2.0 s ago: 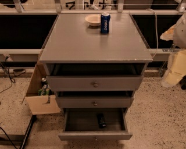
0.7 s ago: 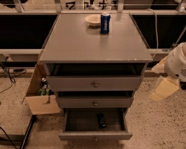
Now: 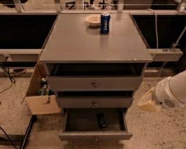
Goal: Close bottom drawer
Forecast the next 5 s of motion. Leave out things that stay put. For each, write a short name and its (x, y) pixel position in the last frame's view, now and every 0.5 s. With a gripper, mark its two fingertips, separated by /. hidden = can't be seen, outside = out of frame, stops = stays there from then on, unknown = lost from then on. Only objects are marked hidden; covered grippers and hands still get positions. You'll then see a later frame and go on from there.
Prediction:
robot gripper: (139, 107)/(138, 104) (134, 116)/(133, 114) (132, 119)/(131, 117) (128, 130)/(128, 128) (124, 138)/(123, 136) (121, 139)/(120, 137) (118, 143)/(118, 141) (118, 143)/(118, 141) outside outside outside

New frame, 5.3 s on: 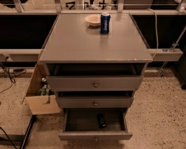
gray wooden drawer: (95, 124) (95, 124) (95, 124) (95, 124) (95, 124) (95, 124) (95, 124) (95, 124) (95, 122) (95, 120) (95, 118)
dark snack bar: (101, 121) (101, 121) (101, 121) (101, 121) (101, 121) (101, 121) (101, 121) (101, 120) (101, 118) (101, 115) (101, 113)
robot gripper: outside (105, 148)/(107, 148) (104, 146)/(106, 145) (105, 145)/(106, 144) (104, 143)/(105, 142) (103, 141)/(104, 140) (101, 140)/(103, 138) (99, 138)/(101, 137) (99, 136)/(100, 135) (98, 133)/(99, 132) (97, 130)/(99, 129)

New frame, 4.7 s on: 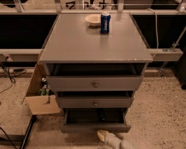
gray wooden drawer: (95, 119) (95, 117) (95, 116) (95, 115) (95, 115) (95, 114) (95, 113) (95, 111) (95, 110) stops
dark snack bar: (101, 114) (101, 113) (101, 111) (101, 111) (101, 110) (101, 109) (101, 108) (101, 106) hidden hidden hidden
robot gripper: (97, 132)/(99, 130) (97, 130)/(99, 129) (97, 128)/(99, 127) (99, 126)/(101, 125) (101, 124)/(103, 123) (101, 122)/(103, 122) (101, 121)/(103, 120) (100, 119)/(102, 119) (99, 118)/(101, 117) (98, 117)/(100, 116) (99, 116)/(101, 116)

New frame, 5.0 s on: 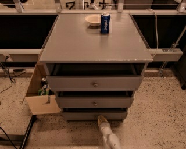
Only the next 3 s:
robot gripper: (99, 116)/(101, 116) (96, 115)/(97, 114) (88, 114)/(89, 113) (92, 116)/(92, 115) (95, 117)/(95, 116) (97, 117)/(97, 116) (105, 118)/(105, 117)

